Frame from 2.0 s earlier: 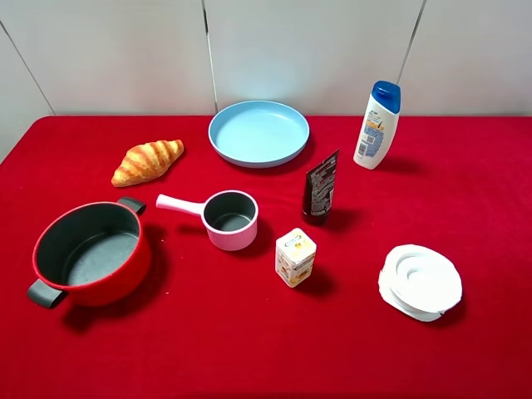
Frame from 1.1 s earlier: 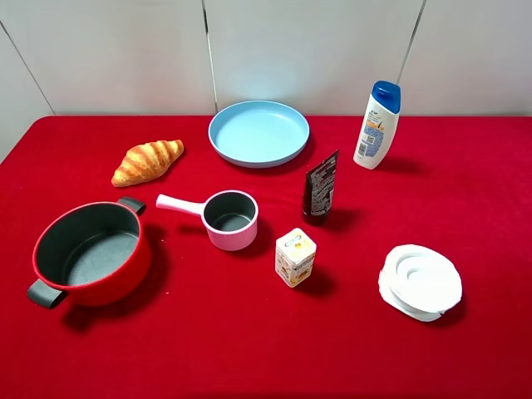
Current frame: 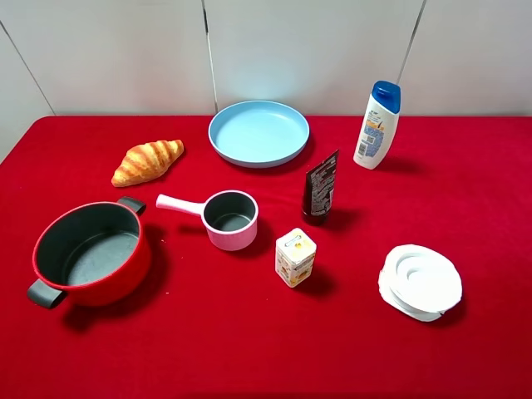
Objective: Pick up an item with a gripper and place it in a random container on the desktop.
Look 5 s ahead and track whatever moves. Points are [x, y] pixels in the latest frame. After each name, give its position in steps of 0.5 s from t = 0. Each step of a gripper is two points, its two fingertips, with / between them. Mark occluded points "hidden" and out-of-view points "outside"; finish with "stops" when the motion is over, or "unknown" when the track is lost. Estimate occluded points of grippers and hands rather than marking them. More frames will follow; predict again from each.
black robot gripper: outside outside outside outside outside outside outside outside [489, 214]/[530, 169] [450, 216]/[506, 170] [396, 220]/[454, 174]

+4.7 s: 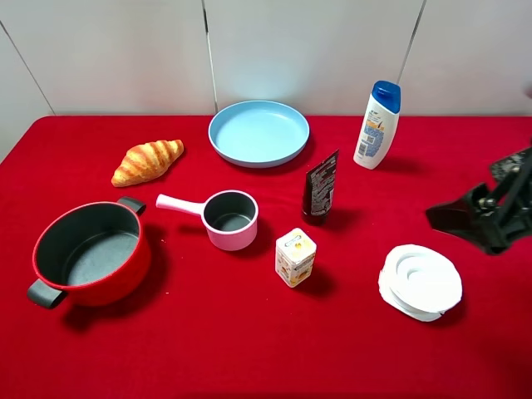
black robot gripper: [427, 217]/[490, 170] [379, 221]/[434, 176] [330, 225]/[377, 182] [304, 242]/[345, 202] [292, 260]/[329, 223] [282, 266]/[319, 231] [277, 269]/[313, 235] [274, 273]/[310, 239] [274, 275]/[302, 246] [273, 276]/[299, 251] [275, 271]/[300, 247]

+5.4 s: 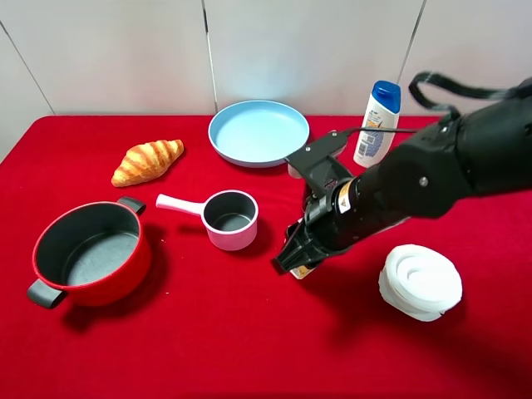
small white and yellow drink carton: [303, 248] [288, 214] [276, 153] [282, 87] [279, 78] [276, 70] [269, 94] [267, 112] [267, 131] stops
black robot gripper: [277, 267]/[303, 243] [257, 221]/[285, 200] [244, 155]/[274, 137] [251, 81]/[280, 66] [251, 73]/[278, 60] [250, 66]/[276, 54] [244, 92]/[269, 81] [244, 112]/[269, 100] [244, 131]/[269, 119] stops

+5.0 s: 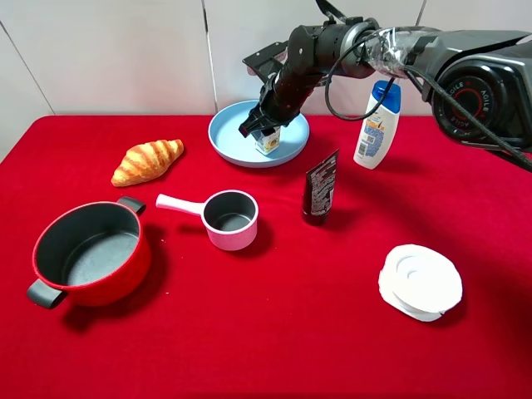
black robot gripper: [244, 132]/[269, 120] [247, 142]/[281, 117] [247, 136]/[283, 111] [244, 113]/[283, 85] [248, 94]/[292, 63] [280, 118]/[325, 81] [322, 155]/[372, 113] [376, 203]/[432, 156] [427, 246]/[491, 192] [479, 249]/[530, 195] outside

